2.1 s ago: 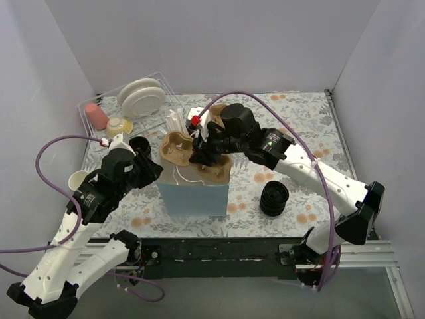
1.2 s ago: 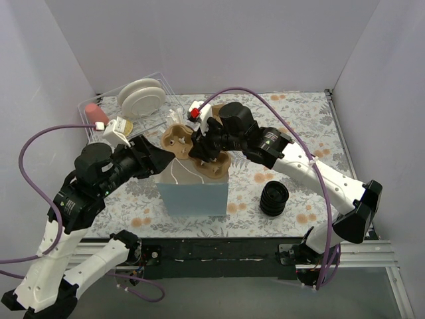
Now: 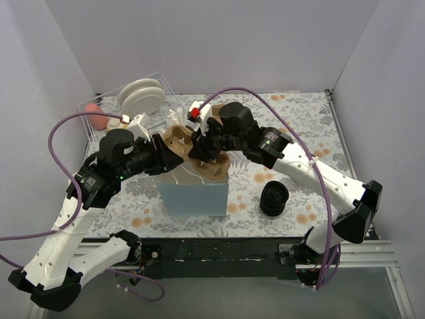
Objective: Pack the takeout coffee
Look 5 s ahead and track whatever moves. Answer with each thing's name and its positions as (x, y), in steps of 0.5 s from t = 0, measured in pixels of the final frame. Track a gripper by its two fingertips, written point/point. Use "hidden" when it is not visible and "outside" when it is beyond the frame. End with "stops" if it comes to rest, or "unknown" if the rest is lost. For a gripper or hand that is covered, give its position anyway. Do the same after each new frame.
light blue paper bag: (195, 187) (193, 188) (190, 189) (188, 189) (187, 189) (187, 191) (186, 194) stops
brown cardboard cup carrier: (196, 152) (195, 153) (193, 157) (189, 163) (188, 165) (187, 168) (186, 168) (188, 168) (185, 170) (183, 174) (183, 175)
robot's left gripper: (175, 160)/(183, 159) (178, 162)/(180, 162) (178, 163)/(180, 163) (180, 163)/(181, 163) (179, 165)/(180, 165) (178, 165)/(179, 165) (178, 166)/(179, 166) (177, 165)/(178, 165) (168, 163)/(181, 163) (144, 162)/(162, 156) (134, 170)/(152, 157)
robot's right gripper: (188, 154)/(192, 146) (188, 154)/(192, 147) (186, 157)/(190, 150) (181, 163)/(184, 156) (179, 166)/(181, 159) (177, 171)/(179, 163) (176, 170)/(179, 162) (177, 170)/(179, 162) (176, 172)/(178, 165) (176, 177)/(177, 169) (176, 178)/(176, 170)

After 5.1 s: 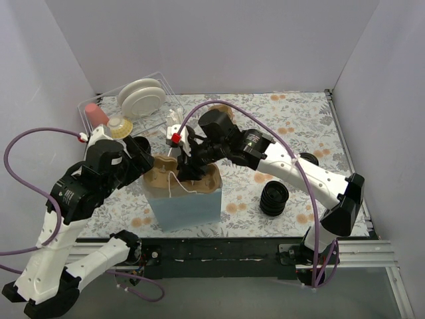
light blue paper bag: (185, 195) (185, 195) (185, 195) (188, 195) (193, 195) (196, 194) (197, 193) (197, 194) stops
brown cardboard cup carrier: (183, 175) (183, 181) (183, 183) (187, 184) (192, 183) (196, 181) (197, 181) (197, 184) (199, 188) (197, 192) (197, 200)
robot's left gripper: (133, 171)/(153, 157) (136, 170)/(157, 155) (136, 166)/(158, 151) (135, 169)/(156, 156) (139, 168)/(155, 161) (153, 167)/(165, 164) (150, 167)/(163, 163) (152, 165)/(165, 161) (154, 163)/(168, 159) (148, 158)/(170, 150) (140, 164)/(163, 154)
robot's right gripper: (176, 179)/(176, 170) (176, 185)/(176, 177) (177, 189)/(176, 181) (181, 188)/(180, 180) (185, 188)/(185, 179) (191, 186)/(191, 177) (191, 185)/(192, 176) (191, 189)/(191, 181) (192, 193)/(191, 185) (192, 199)/(193, 191) (192, 198)/(194, 184)

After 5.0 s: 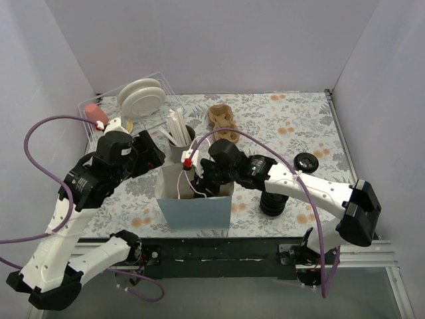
light blue paper bag: (195, 197) (196, 197) (196, 197) (197, 196) (190, 184) (182, 178) stops
brown cardboard cup carrier: (197, 200) (199, 202) (199, 202) (199, 201) (188, 188) stops
robot's left gripper: (140, 164)/(163, 154) (152, 175)/(171, 169) (153, 179)/(163, 176) (160, 176)/(161, 175) (150, 166)/(151, 165) (146, 179)/(150, 177) (136, 187)/(154, 175) (129, 189)/(149, 176) (131, 192)/(151, 178) (132, 194)/(152, 180) (136, 194)/(153, 180)
robot's right gripper: (192, 198)/(194, 184) (192, 173)/(197, 160) (213, 160)/(224, 151) (219, 164)/(231, 157) (227, 114)/(240, 110) (242, 123)/(256, 121) (273, 136)/(291, 138) (301, 154)/(324, 161) (298, 158)/(319, 163) (300, 159)/(317, 162) (295, 156)/(312, 158)

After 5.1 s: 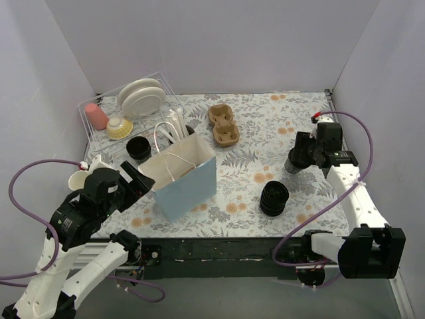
light blue paper bag: (182, 178) (182, 178) (196, 180) (209, 181) (212, 174) (212, 172) (212, 173) (212, 175) stops
brown cardboard cup carrier: (186, 186) (186, 186) (198, 182) (209, 178) (212, 178) stops
dark coffee cup with black lid: (297, 160) (289, 151) (272, 134) (258, 121) (254, 124) (224, 139) hidden hidden hidden hidden hidden
robot's left gripper: (136, 193)/(153, 180) (145, 179)/(149, 177) (171, 168)/(172, 168) (178, 167)/(180, 168) (180, 167)/(181, 168) (180, 161)/(181, 161) (181, 160)/(182, 161) (165, 154)/(183, 156) (168, 177)/(181, 176) (170, 183)/(179, 182) (176, 178)/(177, 178)
robot's right gripper: (294, 155)/(311, 157) (287, 149)/(304, 150) (266, 121)/(283, 110) (266, 132)/(280, 114) (261, 130)/(274, 112) (229, 148)/(238, 124) (221, 170)/(226, 147) (217, 190)/(220, 167) (212, 192)/(217, 170) stops

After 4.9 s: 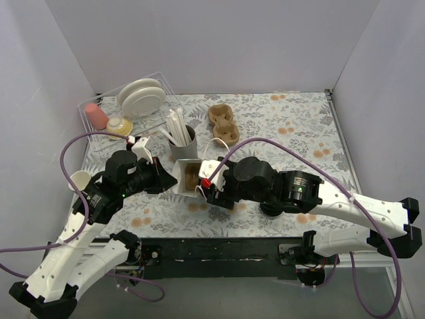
light blue paper bag: (212, 178) (212, 177) (212, 178) (218, 177) (221, 176) (223, 174) stops
brown cardboard cup carrier: (213, 176) (214, 175) (214, 175) (220, 172) (222, 170) (224, 169) (225, 168) (226, 166) (226, 164) (226, 163) hidden
dark coffee cup with black lid: hidden (222, 169) (224, 174) (230, 177) (233, 175) (234, 173) (235, 172) (236, 171) (236, 169) stops
robot's left gripper: (176, 180)/(177, 180) (178, 177)/(179, 177) (178, 176)/(180, 177) (185, 179)/(186, 180) (189, 179)/(190, 180) (190, 181)/(191, 182) (191, 183)/(192, 183) stops
robot's right gripper: (211, 194)/(216, 173) (216, 184)/(220, 163) (222, 188)/(226, 168) (229, 194)/(233, 174) (235, 190)/(239, 171) (236, 184)/(238, 166) (236, 182)/(238, 164) (238, 185)/(240, 167) (237, 182)/(242, 165) (239, 179)/(242, 162) (238, 178)/(240, 162)

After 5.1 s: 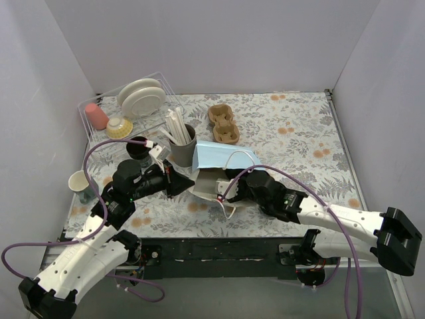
light blue paper bag: (224, 171) (224, 170) (224, 169) (223, 168) (223, 167) (225, 168) (229, 170) stops
dark coffee cup with black lid: (235, 166) (235, 165) hidden hidden hidden hidden (242, 163) (242, 163) (242, 163) (243, 163) hidden
robot's left gripper: (194, 181)/(195, 182) (195, 183)/(196, 184) (195, 184)/(196, 184) (196, 183)/(196, 184) (196, 183)/(197, 184) (197, 181)/(198, 182) (197, 174)/(198, 175) stops
robot's right gripper: (237, 179)/(239, 162) (236, 178)/(239, 161) (236, 174)/(239, 158) (235, 172)/(237, 156) (234, 170)/(237, 155) (236, 171)/(239, 155) (238, 175)/(242, 156) (238, 177)/(242, 157) (237, 176)/(241, 158) (235, 170)/(237, 161) (234, 168)/(236, 162)

